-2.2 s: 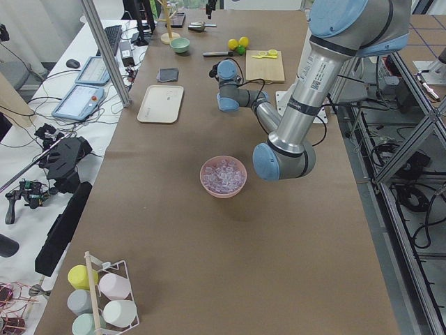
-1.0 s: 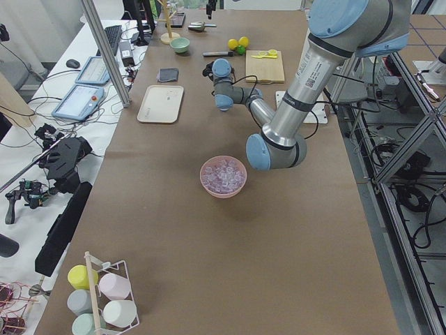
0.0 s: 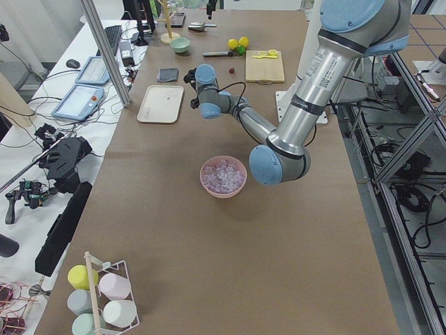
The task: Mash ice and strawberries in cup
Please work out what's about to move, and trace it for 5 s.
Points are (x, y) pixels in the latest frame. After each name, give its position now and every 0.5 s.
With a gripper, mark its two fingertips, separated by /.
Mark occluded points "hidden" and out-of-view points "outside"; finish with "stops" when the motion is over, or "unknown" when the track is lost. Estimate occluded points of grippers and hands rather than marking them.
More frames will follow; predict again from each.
robot's left gripper: (196, 108)/(209, 98) (171, 127)/(186, 117) (143, 154)/(161, 146) (130, 176)/(150, 167) (129, 198)/(149, 185) (129, 201)/(148, 187) (129, 200)/(148, 185) (133, 198)/(152, 183) (132, 197)/(151, 183) (132, 199)/(152, 184) (134, 203)/(153, 188)
robot's right gripper: (210, 20)/(213, 12) (209, 22)/(212, 14) (206, 24)/(208, 17) (199, 26)/(201, 19) (196, 33)/(198, 27) (204, 48)/(205, 41) (213, 59)/(215, 52) (223, 68)/(224, 60) (229, 74)/(229, 65) (231, 75)/(231, 67) (231, 74)/(230, 69)

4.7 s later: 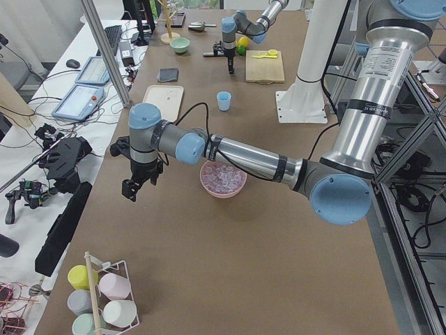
red strawberry: (231, 70) (231, 70) (222, 65) (211, 59) (206, 60) (209, 69) (212, 78) (215, 85) (218, 90) (220, 92) hidden
robot's left gripper: (133, 200)/(152, 185) (135, 203)/(154, 188) (134, 202)/(153, 188) (133, 202)/(152, 187) (134, 204)/(150, 187) (135, 207)/(151, 189) (137, 215)/(152, 197) (142, 222)/(156, 203) (142, 224)/(157, 204) (142, 226)/(156, 206) (140, 227)/(155, 208)
robot's right gripper: (231, 75)/(231, 68) (231, 74)/(230, 70) (225, 69)/(225, 66) (211, 61)/(211, 59) (202, 58)/(201, 56) (202, 68)/(201, 66) (210, 80)/(208, 78) (215, 89)/(213, 87) (218, 93)/(216, 90) (221, 94)/(217, 90) (217, 87)/(210, 81)

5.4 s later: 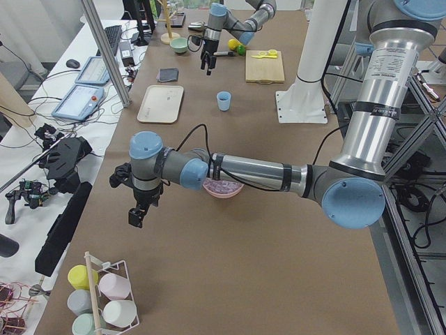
steel muddler with black tip: (218, 54) (218, 54) (218, 54) (218, 54) (218, 54) (218, 54) (218, 54) (216, 53) (214, 51) (211, 49) (207, 47)
robot's left gripper: (139, 226)/(154, 207) (134, 226)/(149, 207) (125, 220)/(141, 201) (121, 213)/(138, 195) (120, 210)/(138, 193) (119, 210)/(137, 193) (117, 208)/(136, 191) (116, 206)/(134, 190) (114, 204)/(133, 188) stops
robot's right gripper: (207, 75)/(202, 69) (196, 59)/(193, 53) (196, 49)/(196, 42) (202, 47)/(202, 40) (205, 52)/(206, 44) (208, 56)/(209, 48) (209, 57)/(210, 49) (211, 58)/(211, 51) (211, 57)/(211, 55) (207, 54)/(207, 52) (197, 46)/(198, 44)

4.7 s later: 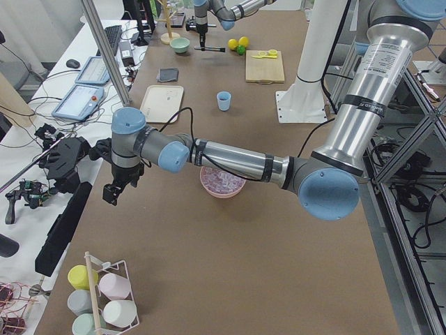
steel muddler with black tip: (210, 49) (205, 46) (200, 42) (195, 39) (205, 50) (215, 61) (216, 64) (218, 67) (219, 71) (220, 77) (220, 82)
robot's left gripper: (114, 204)/(133, 187) (113, 201)/(132, 185) (116, 208)/(134, 191) (117, 221)/(134, 202) (121, 230)/(136, 210) (125, 236)/(139, 215) (127, 239)/(141, 217) (129, 241)/(143, 219) stops
robot's right gripper: (203, 51)/(203, 49) (195, 42)/(195, 40) (190, 35)/(189, 33) (187, 36)/(186, 35) (197, 48)/(195, 47) (209, 55)/(208, 54) (215, 61)/(214, 59) (214, 63)/(213, 61) (215, 66)/(213, 64) (214, 73)/(213, 71) (215, 77)/(214, 75)

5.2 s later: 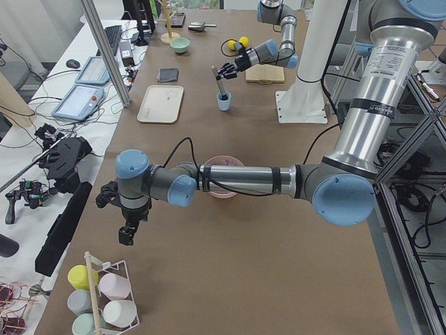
steel muddler with black tip: (220, 85) (219, 83) (217, 82) (216, 79) (216, 79) (218, 82) (219, 84) (219, 84) (219, 84) (214, 77) (207, 68)
robot's right gripper: (215, 79)/(214, 77) (216, 81)/(214, 79) (214, 79)/(213, 77) (211, 74)/(209, 72) (212, 73)/(210, 71) (213, 77)/(212, 74) (213, 80)/(212, 77) (214, 83)/(212, 80) (214, 82)/(212, 80) (210, 72)/(208, 70) (202, 63)/(200, 61)

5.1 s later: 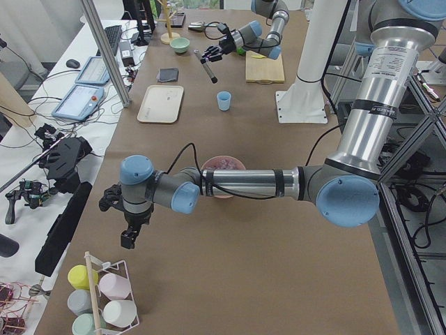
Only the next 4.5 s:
steel muddler with black tip: (206, 66) (202, 58) (198, 49) (198, 43) (203, 43) (209, 48) (214, 53) stops
robot's left gripper: (131, 247)/(145, 225) (128, 241)/(143, 220) (127, 233)/(142, 213) (127, 231)/(143, 212) (126, 227)/(142, 208) (126, 227)/(142, 208) (127, 226)/(144, 207) (128, 225)/(144, 206) (129, 223)/(145, 205) (126, 220)/(143, 202)
robot's right gripper: (200, 63)/(198, 60) (191, 56)/(190, 54) (187, 46)/(186, 45) (190, 41)/(190, 40) (194, 42)/(195, 41) (201, 49)/(202, 47) (207, 56)/(207, 54) (208, 56)/(208, 54) (208, 57)/(209, 54) (205, 51)/(206, 45)

